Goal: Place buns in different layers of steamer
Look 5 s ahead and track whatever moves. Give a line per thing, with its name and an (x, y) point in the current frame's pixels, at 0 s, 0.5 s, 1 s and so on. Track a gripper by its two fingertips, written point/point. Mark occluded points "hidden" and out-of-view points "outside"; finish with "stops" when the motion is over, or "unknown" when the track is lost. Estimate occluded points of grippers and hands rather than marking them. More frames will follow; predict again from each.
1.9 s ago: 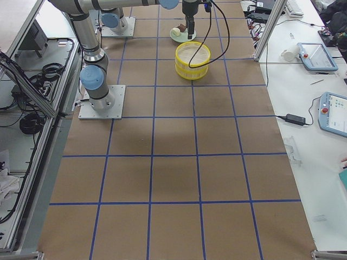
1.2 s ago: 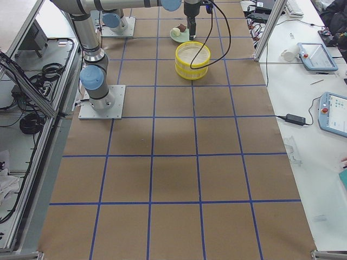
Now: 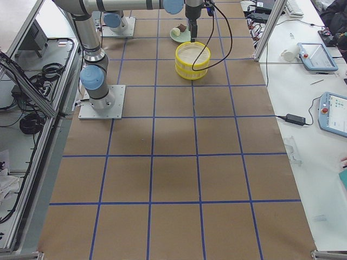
robot's left gripper: (182, 1)/(183, 8) (180, 10)/(178, 16) (180, 16)/(177, 22) (183, 22)/(180, 27) (184, 26)/(181, 30) (184, 27)/(180, 31) (184, 27)/(180, 32) (186, 28)/(181, 32) (186, 28)/(180, 32) stops
robot's right gripper: (190, 31)/(192, 42) (190, 32)/(192, 42) (190, 32)/(192, 42) (190, 32)/(192, 42) (190, 32)/(192, 42) (190, 32)/(192, 42) (190, 32)/(192, 42) (191, 36)/(193, 46) (195, 49)/(197, 59) (196, 59)/(197, 69) (194, 62)/(196, 72)

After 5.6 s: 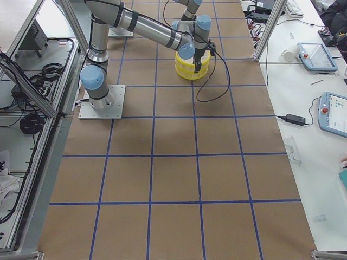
yellow steamer layer: (192, 56) (192, 56) (192, 56) (193, 55) (194, 54) (195, 54) (193, 65) (192, 77) (191, 84) stops
robot's left gripper: (184, 32)/(180, 35) (183, 32)/(182, 33) (187, 28)/(187, 28) (192, 22)/(191, 22) (193, 17)/(192, 17) (192, 15)/(192, 15) (194, 16)/(194, 17) (196, 25)/(196, 26) (201, 36)/(200, 37) (201, 45)/(201, 45) (198, 51)/(198, 52)
robot's right gripper: (194, 64)/(195, 73) (194, 66)/(195, 72) (194, 68)/(195, 71) (195, 69)/(195, 70) (196, 68)/(196, 69) (196, 64)/(197, 65) (198, 74)/(198, 75) (198, 93)/(198, 95) (197, 96)/(198, 98) stops

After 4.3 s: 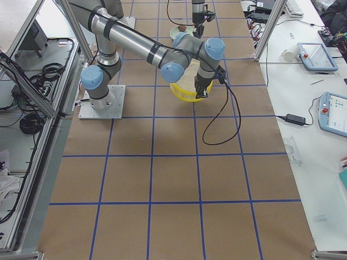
yellow steamer layer: (191, 84) (191, 84) (191, 84) (191, 83) (194, 77) (196, 62) (197, 51) (196, 53) (195, 55) stops
robot's left gripper: (202, 41)/(202, 42) (199, 49)/(198, 49) (198, 52)/(198, 53) (202, 41)/(198, 47) (198, 20)/(196, 27) (196, 10)/(193, 17) (188, 15)/(185, 22) (188, 21)/(184, 27) (188, 24)/(184, 30) stops
robot's right gripper: (197, 97)/(198, 98) (197, 97)/(197, 98) (197, 97)/(197, 98) (197, 96)/(197, 98) (197, 92)/(197, 93) (198, 74)/(198, 75) (197, 62)/(197, 63) (196, 64)/(196, 65) (195, 66)/(195, 67) stops

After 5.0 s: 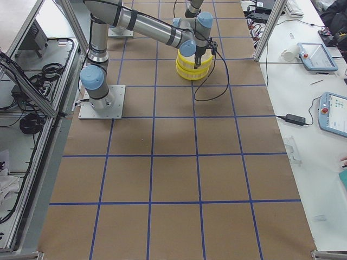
robot's left gripper: (187, 25)/(184, 31) (186, 27)/(185, 29) (188, 24)/(187, 25) (191, 19)/(190, 19) (192, 17)/(191, 18) (193, 16)/(192, 17) (193, 16)/(193, 17) (194, 16)/(193, 17) (195, 16)/(194, 16) (197, 20)/(197, 21) (198, 29)/(198, 30)
robot's right gripper: (195, 67)/(195, 68) (195, 68)/(195, 69) (195, 68)/(195, 69) (195, 68)/(195, 69) (194, 68)/(194, 69) (194, 68)/(194, 69) (194, 68)/(194, 70) (195, 67)/(195, 70) (200, 58)/(200, 68) (198, 49)/(199, 60) (194, 47)/(196, 59)

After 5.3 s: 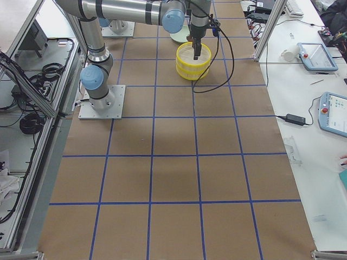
brown bun: (191, 38) (193, 45) (194, 50) (194, 53) stops
robot's left gripper: (196, 34)/(196, 35) (200, 43)/(199, 44) (200, 43)/(198, 45) (198, 35)/(195, 40) (198, 27)/(196, 33) (193, 3)/(193, 9) outside outside outside stops
robot's right gripper: (194, 47)/(196, 59) (194, 48)/(195, 60) (194, 48)/(196, 60) (194, 48)/(196, 60) (194, 48)/(196, 59) (194, 48)/(196, 59) (194, 48)/(196, 59) (194, 46)/(195, 57) (192, 40)/(193, 51) stops

